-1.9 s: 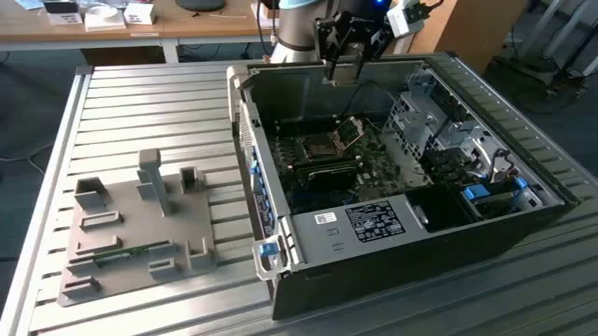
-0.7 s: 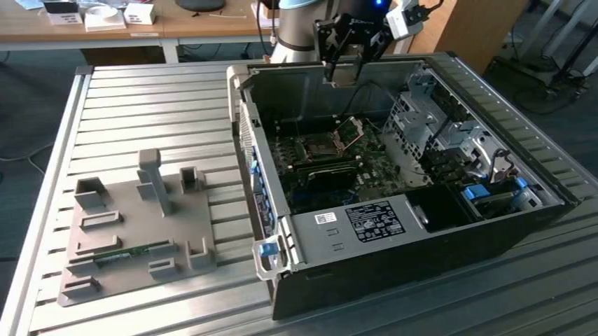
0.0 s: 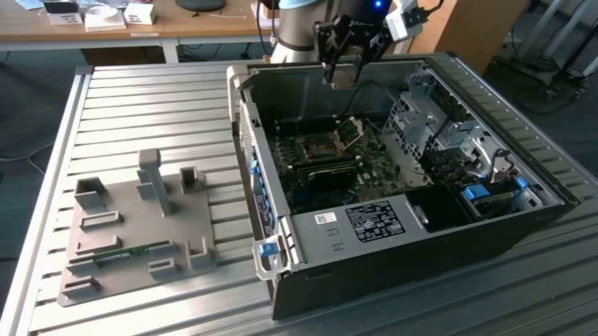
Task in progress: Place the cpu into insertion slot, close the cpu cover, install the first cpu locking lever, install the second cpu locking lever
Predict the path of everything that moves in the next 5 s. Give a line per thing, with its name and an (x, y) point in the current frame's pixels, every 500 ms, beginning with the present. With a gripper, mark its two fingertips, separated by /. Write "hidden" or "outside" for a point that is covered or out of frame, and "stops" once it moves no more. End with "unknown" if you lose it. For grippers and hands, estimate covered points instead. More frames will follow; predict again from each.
square silver CPU: (343, 81) (343, 82) (343, 83) (342, 85) (342, 86) (341, 87) (341, 89) stops
gripper: (351, 80)/(330, 81) (351, 80)/(329, 82) (351, 81)/(329, 82) (350, 84)/(329, 85) (349, 86)/(328, 87) (349, 86)/(328, 88) (349, 88)/(328, 89) stops

